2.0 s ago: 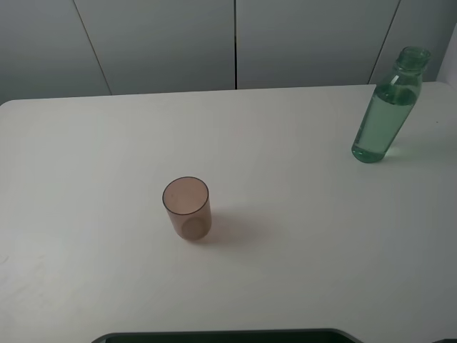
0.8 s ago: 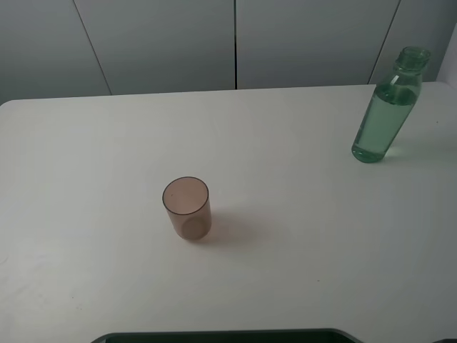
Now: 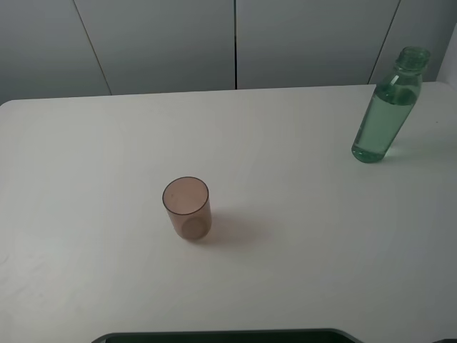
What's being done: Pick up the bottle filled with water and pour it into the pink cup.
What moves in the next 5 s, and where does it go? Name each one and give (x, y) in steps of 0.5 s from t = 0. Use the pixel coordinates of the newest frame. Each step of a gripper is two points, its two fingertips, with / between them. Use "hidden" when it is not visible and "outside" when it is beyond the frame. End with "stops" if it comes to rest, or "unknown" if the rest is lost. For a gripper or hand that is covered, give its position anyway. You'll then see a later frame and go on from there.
black robot gripper: outside outside outside outside outside (382, 90)/(446, 93) (374, 106)/(434, 107) (361, 102)/(419, 100) (353, 98)/(409, 95) (357, 99)/(399, 96) (359, 99)/(396, 97)

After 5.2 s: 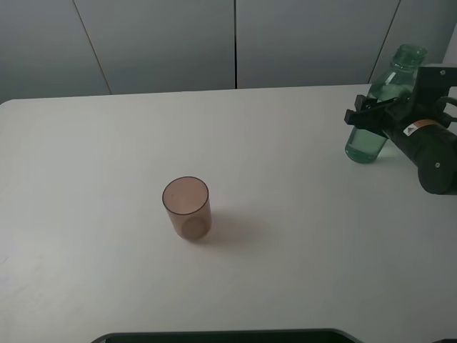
green transparent bottle: (384, 106) (401, 68) (359, 65) (310, 101) (287, 124) (278, 131) (277, 128) (270, 130) (261, 132) (256, 136) (255, 141)
black robot gripper: (359, 99)/(396, 97) (369, 67)/(413, 61) (323, 65)/(375, 56) (275, 112)/(327, 90) (260, 141)/(301, 104) (257, 149)/(287, 104) (265, 152)/(283, 101) (263, 153)/(272, 102) (259, 154)/(259, 104) (256, 158)/(248, 110) (258, 162)/(243, 116)

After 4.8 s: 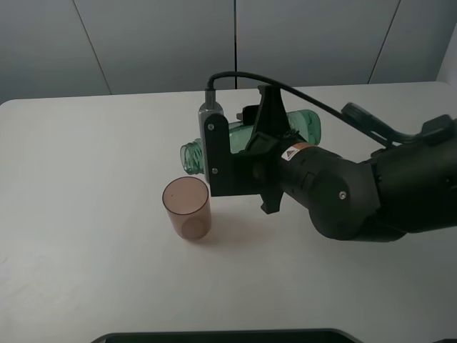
green transparent bottle: (253, 140) (256, 142) (260, 142) (266, 144) (266, 143) (268, 141) (268, 140) (268, 140) (266, 139) (262, 138) (260, 136)
black robot gripper: (256, 161)/(243, 115) (259, 162)/(243, 117) (263, 163)/(245, 118) (269, 164)/(251, 119) (270, 163)/(251, 118) (271, 161)/(253, 116) (271, 161)/(253, 116) (271, 161)/(253, 116) (270, 160)/(250, 115) (267, 158)/(246, 114) (265, 156)/(243, 113)

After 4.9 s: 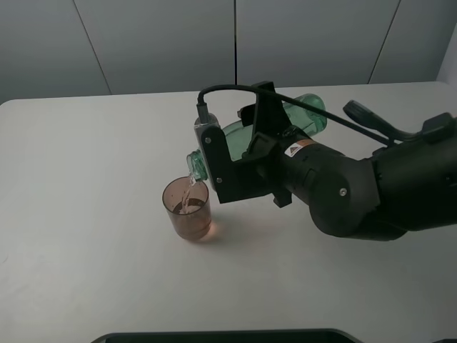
green transparent bottle: (259, 136) (261, 136) (264, 134) (267, 132) (267, 131) (264, 130) (262, 129) (269, 116) (293, 81) (316, 46) (382, 27)
black robot gripper: (264, 156)/(242, 114) (266, 156)/(245, 112) (268, 154)/(247, 111) (271, 152)/(250, 108) (271, 151)/(250, 108) (269, 150)/(246, 107) (268, 149)/(244, 106) (271, 132)/(256, 94) (281, 85)/(293, 62) (291, 38)/(331, 30) (356, 8)/(402, 9)

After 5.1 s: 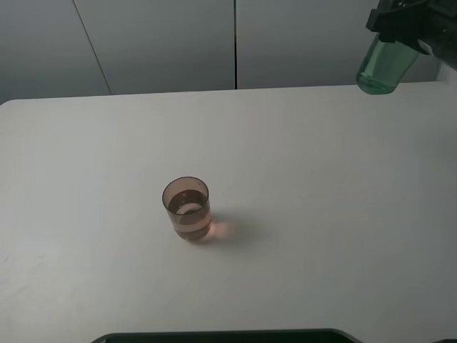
green transparent bottle: (406, 25) (447, 48) (410, 60) (398, 74) (399, 77) stops
black robot gripper: (382, 4)/(426, 6) (429, 30)/(456, 33) (386, 58)/(422, 56) (377, 69)/(410, 66) (378, 50)/(419, 48) (394, 4)/(441, 3) outside outside outside outside outside

